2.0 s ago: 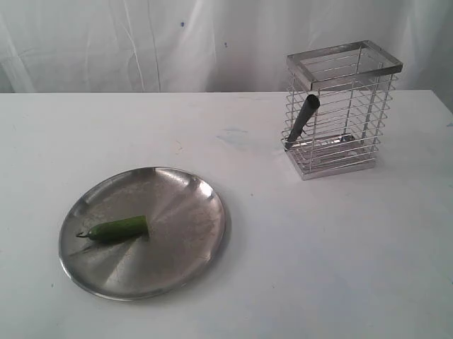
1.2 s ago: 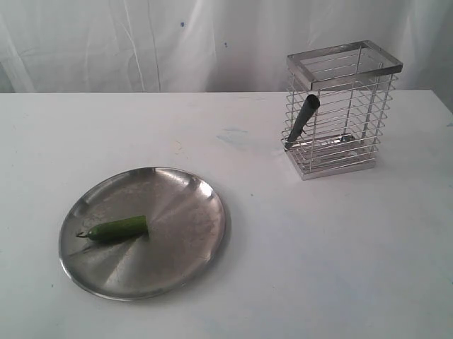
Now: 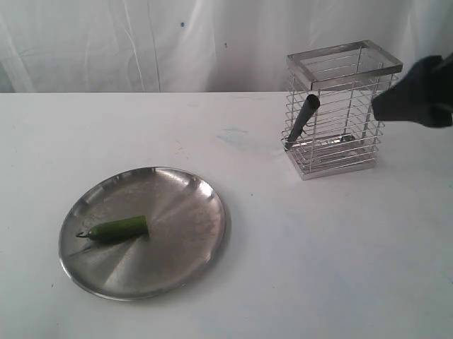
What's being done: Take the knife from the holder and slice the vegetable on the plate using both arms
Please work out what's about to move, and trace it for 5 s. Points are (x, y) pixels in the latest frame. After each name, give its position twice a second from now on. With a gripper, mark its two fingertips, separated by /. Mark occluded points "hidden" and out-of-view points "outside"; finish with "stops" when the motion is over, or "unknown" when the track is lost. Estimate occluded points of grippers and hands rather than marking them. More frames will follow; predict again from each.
black knife: (302, 122) (302, 122) (302, 122) (300, 123) (294, 121) (306, 109) (337, 117) (355, 139) (338, 150) (296, 142) (274, 114)
wire knife holder: (338, 109) (338, 109) (338, 109) (337, 109) (331, 109) stops
robot's left gripper: outside outside outside outside outside outside outside outside outside (40, 322)/(40, 324) outside
robot's right gripper: (373, 111)/(412, 107) (300, 112)/(331, 101) (292, 121)/(321, 111) (289, 121)/(313, 112) (294, 116)/(305, 113) (308, 88)/(319, 84) (370, 38)/(385, 34) outside outside (390, 158)/(397, 147) (335, 105)/(345, 101)

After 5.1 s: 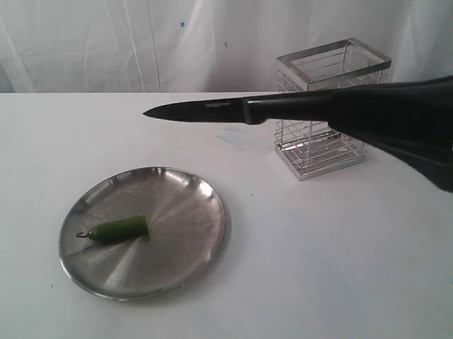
black knife: (269, 109) (246, 68) (227, 63) (214, 81) (217, 107) (220, 132) (204, 178) (177, 225) (175, 227) (175, 217) (178, 184)
green cucumber: (116, 229) (116, 229) (116, 229) (116, 229) (116, 229) (116, 229) (116, 229) (116, 229) (120, 222) (129, 205) (138, 185)
robot's left gripper: outside (111, 126)/(113, 125) (213, 166)/(215, 167) (211, 136)/(214, 137) (197, 110)/(199, 111) (172, 107)/(175, 108) (89, 148)/(92, 149) (98, 209)/(122, 233) (105, 198)/(123, 225) (98, 185)/(117, 211) (126, 183)/(139, 211)
robot's right gripper: (330, 102)/(341, 98) (310, 27)/(322, 27) (253, 56)/(265, 55) (250, 81)/(262, 78) (248, 142)/(258, 139) (254, 153)/(265, 150) (227, 232)/(239, 226) (186, 263)/(199, 258) (185, 264)/(198, 259) (185, 268)/(199, 263) (186, 230)/(200, 226)

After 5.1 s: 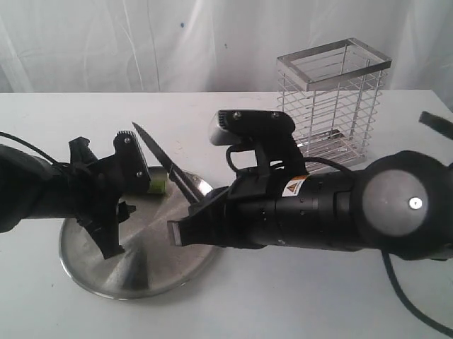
black knife: (179, 177) (180, 168) (181, 167) (182, 160) (182, 157) (183, 153) (182, 158) (181, 163) (180, 162) (182, 153) (183, 148)
green cucumber: (140, 182) (136, 192) (137, 190) (137, 190) (137, 190) (137, 190) (137, 190) (137, 190) (136, 190) (136, 192) (134, 194)
round steel plate: (142, 232) (142, 232) (142, 232) (142, 232) (142, 232) (142, 232) (142, 232) (142, 232) (143, 233) (145, 236) (149, 241)
robot's left gripper: (126, 183)/(139, 211) (120, 178)/(142, 216) (130, 170)/(152, 213) (94, 140)/(138, 167) (95, 212)/(138, 233) (193, 272)/outside (104, 141)/(111, 187) (138, 179)/(136, 216) (150, 179)/(147, 212) (139, 181)/(139, 207) (137, 194)/(138, 213)
robot's right gripper: (189, 220)/(203, 216) (191, 210)/(205, 207) (191, 213)/(205, 210) (191, 212)/(205, 208) (191, 207)/(206, 204) (191, 205)/(206, 202) (191, 213)/(205, 209) (190, 219)/(204, 216) (191, 220)/(206, 216) (193, 200)/(207, 197) (193, 200)/(208, 197)

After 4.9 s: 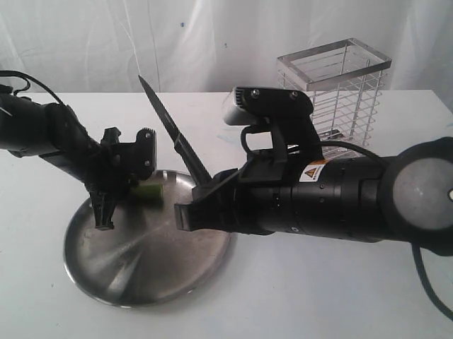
black knife: (183, 146) (185, 155) (236, 199) (229, 239) (200, 264) (192, 268) (185, 272) (185, 272) (185, 272) (185, 273) (187, 279)
green cucumber: (136, 193) (126, 201) (142, 250) (134, 265) stops
round steel plate: (147, 238) (158, 251) (158, 251) (158, 251) (158, 251) (158, 251) (158, 251) (158, 251) (158, 251) (157, 251) (154, 253)
robot's left gripper: (139, 187)/(140, 207) (117, 197)/(125, 213) (128, 253)/(142, 269) (123, 240)/(151, 261) (111, 209)/(141, 232) (110, 210)/(140, 232) (113, 207)/(141, 227) (132, 200)/(151, 209) (157, 221)/(159, 222) (167, 237)/(169, 237) (169, 223)/(171, 223)
robot's right gripper: (193, 200)/(208, 197) (198, 206)/(212, 202) (271, 255)/(284, 248) (258, 288)/(270, 279) (221, 313)/(233, 302) (211, 312)/(224, 302) (205, 320)/(218, 311) (204, 319)/(218, 311) (204, 319)/(217, 311) (204, 319)/(217, 311) (208, 326)/(221, 317)

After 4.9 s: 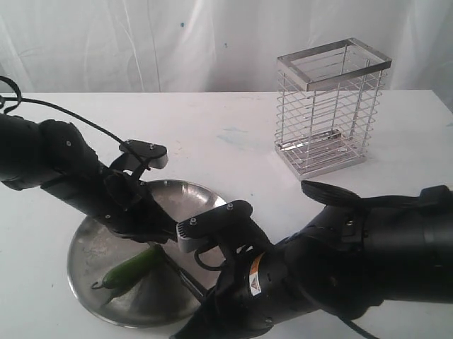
green cucumber: (132, 268) (136, 267) (138, 266) (139, 267) (142, 265) (142, 266) (140, 265) (138, 265) (139, 265) (139, 265) (131, 266)
robot's left gripper: (168, 236)/(171, 236) (167, 204)/(169, 205) (166, 220)/(169, 221) (156, 239)/(158, 240) (156, 209)/(159, 210) (156, 234)/(159, 235) (159, 213)/(162, 213) (177, 239)/(179, 240) (177, 266)/(179, 266) (159, 216)/(161, 217) (139, 239)/(141, 240)
robot's right gripper: (206, 323)/(219, 314) (211, 332)/(224, 323) (213, 337)/(226, 328) (213, 337)/(226, 328) (213, 337)/(226, 329) (212, 336)/(225, 327) (210, 333)/(223, 325) (210, 332)/(223, 324) (213, 337)/(226, 328) (213, 338)/(227, 329) (201, 330)/(214, 321)

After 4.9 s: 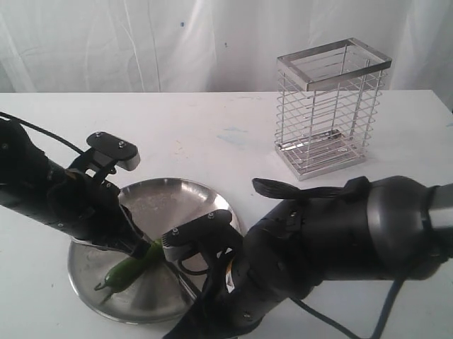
black knife: (181, 279) (175, 271) (177, 276) (185, 282) (184, 262) (195, 265) (204, 294) (203, 302) (222, 254) (194, 258) (177, 262)
green cucumber: (133, 267) (124, 264) (123, 261) stops
cucumber slice: (161, 246) hidden hidden hidden (156, 249) (156, 249) (156, 249) (156, 249) (181, 234) hidden (181, 234)
robot's left gripper: (139, 239)/(141, 240) (136, 253)/(139, 254) (131, 276)/(142, 282) (132, 272)/(143, 277) (133, 241)/(145, 246) (127, 232)/(138, 239) (126, 233)/(138, 240) (126, 234)/(137, 240) (126, 234)/(137, 240) (126, 232)/(138, 238) (123, 221)/(146, 232)
robot's right gripper: (204, 332)/(217, 323) (196, 323)/(209, 314) (203, 331)/(215, 321) outside/(232, 338) (210, 317)/(222, 307) (221, 324)/(234, 314) outside outside (250, 310)/(262, 300) (220, 314)/(233, 304) (195, 313)/(208, 302)

